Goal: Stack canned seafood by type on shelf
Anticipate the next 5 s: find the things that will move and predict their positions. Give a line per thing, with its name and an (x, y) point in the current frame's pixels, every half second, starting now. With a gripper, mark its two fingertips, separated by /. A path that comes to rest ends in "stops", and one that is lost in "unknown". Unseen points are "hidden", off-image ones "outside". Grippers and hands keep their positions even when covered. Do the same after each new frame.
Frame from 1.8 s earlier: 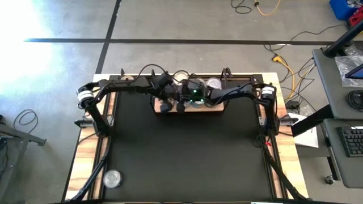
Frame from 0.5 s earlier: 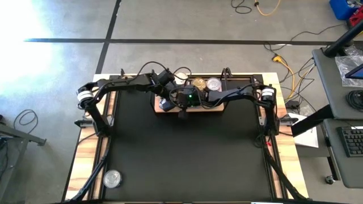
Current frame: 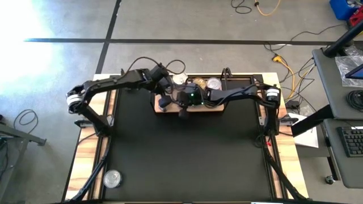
left gripper: (161, 107)/(169, 104) (159, 107)/(168, 105) (159, 107)/(167, 104) (160, 104)/(168, 102) (155, 109)/(159, 105) (156, 111)/(159, 109) (159, 112)/(162, 113) (160, 108)/(163, 109) stops
right gripper: (168, 100)/(168, 98) (169, 103)/(169, 101) (170, 105)/(170, 103) (175, 102)/(175, 100) (185, 94)/(185, 92) (196, 99)/(196, 97) (206, 108)/(206, 106) (206, 111)/(206, 109) (204, 112)/(204, 110) (204, 111)/(204, 109) (204, 108)/(204, 106)

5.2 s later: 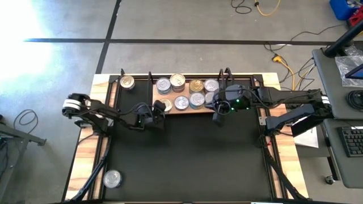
left gripper: (161, 107)/(163, 108) (163, 108)/(165, 110) (161, 109)/(164, 111) (160, 110)/(162, 112) (163, 110)/(166, 111) (164, 108)/(168, 108) (163, 103)/(167, 103) (165, 97)/(168, 96) (162, 99)/(166, 98) (161, 100)/(167, 100) (161, 101)/(169, 105)
right gripper: (204, 107)/(204, 105) (202, 108)/(202, 106) (202, 110)/(202, 108) (202, 114)/(202, 112) (206, 116)/(206, 114) (211, 116)/(211, 114) (209, 121)/(209, 119) (216, 123)/(216, 121) (224, 116)/(224, 114) (228, 115)/(228, 113) (233, 113)/(233, 111)

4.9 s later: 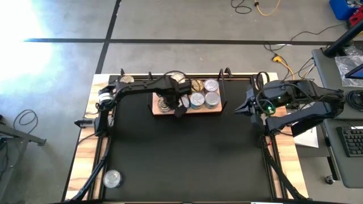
left gripper: (162, 101)/(169, 104) (158, 101)/(167, 108) (157, 100)/(167, 108) (159, 96)/(168, 105) (162, 97)/(170, 106) (162, 102)/(170, 110) (162, 101)/(170, 110) (162, 99)/(171, 107) (162, 91)/(173, 97) (167, 78)/(180, 84) (169, 74)/(182, 83)
right gripper: (233, 113)/(233, 111) (233, 113)/(233, 111) (232, 112)/(232, 111) (232, 111)/(232, 109) (233, 108)/(233, 107) (235, 106)/(235, 104) (236, 105)/(236, 104) (237, 102)/(237, 100) (236, 96)/(236, 94) (235, 98)/(235, 96) (234, 102)/(234, 100)

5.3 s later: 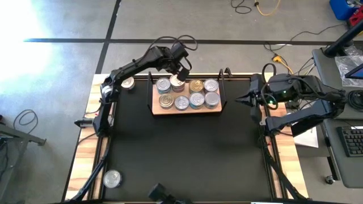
left gripper: (169, 74)/(182, 83) (170, 75)/(182, 84) (170, 76)/(182, 85) (170, 76)/(182, 85) (170, 76)/(182, 85) (170, 77)/(182, 85) (170, 80)/(182, 87) (171, 78)/(184, 86) (161, 66)/(173, 74) (137, 60)/(147, 65) (126, 72)/(135, 75)
right gripper: (234, 101)/(234, 99) (234, 100)/(234, 98) (233, 98)/(233, 96) (232, 96)/(232, 94) (229, 97)/(229, 95) (226, 99)/(226, 97) (223, 101)/(223, 100) (222, 100)/(222, 98) (218, 95)/(218, 93) (207, 87)/(207, 85) (197, 91)/(197, 90)

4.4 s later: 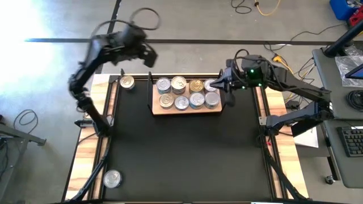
pale gold-lidded can: (127, 83) (127, 83) (127, 83) (127, 83) (127, 83) (127, 83) (128, 83) (127, 93) (127, 106) (127, 111) (126, 114)
left gripper: (140, 57)/(149, 63) (128, 69)/(138, 73) (117, 81)/(126, 83) (114, 86)/(123, 87) (116, 85)/(127, 87) (119, 84)/(130, 87) (119, 84)/(131, 88) (119, 94)/(131, 97) (119, 105)/(132, 106) (119, 109)/(133, 109) (118, 111)/(132, 111)
right gripper: (209, 86)/(209, 84) (199, 90)/(199, 89) (188, 95)/(188, 93) (189, 101)/(189, 99) (199, 107)/(199, 105) (208, 113)/(208, 112) (210, 114)/(210, 112) (225, 104)/(225, 102) (241, 96)/(241, 94) (243, 93)/(243, 91) (241, 93)/(241, 91)

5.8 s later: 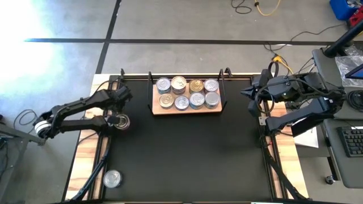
pale gold-lidded can: (121, 122) (120, 132) (118, 141) (118, 156) (129, 158) (141, 160) (154, 161) (157, 162) stops
left gripper: (115, 118)/(128, 118) (113, 130)/(126, 130) (111, 141)/(124, 137) (110, 155)/(125, 152) (123, 155)/(135, 158) (136, 155)/(145, 164) (148, 155)/(158, 168) (146, 160)/(160, 170) (119, 171)/(133, 181) (110, 175)/(125, 183) (109, 176)/(124, 184)
right gripper: (240, 93)/(240, 91) (251, 104)/(251, 103) (239, 113)/(239, 111) (202, 146)/(202, 144) (205, 159)/(205, 157) (208, 172)/(208, 170) (212, 181)/(212, 179) (213, 181)/(213, 178) (192, 175)/(195, 163) (185, 178)/(189, 164) (183, 181)/(188, 167)

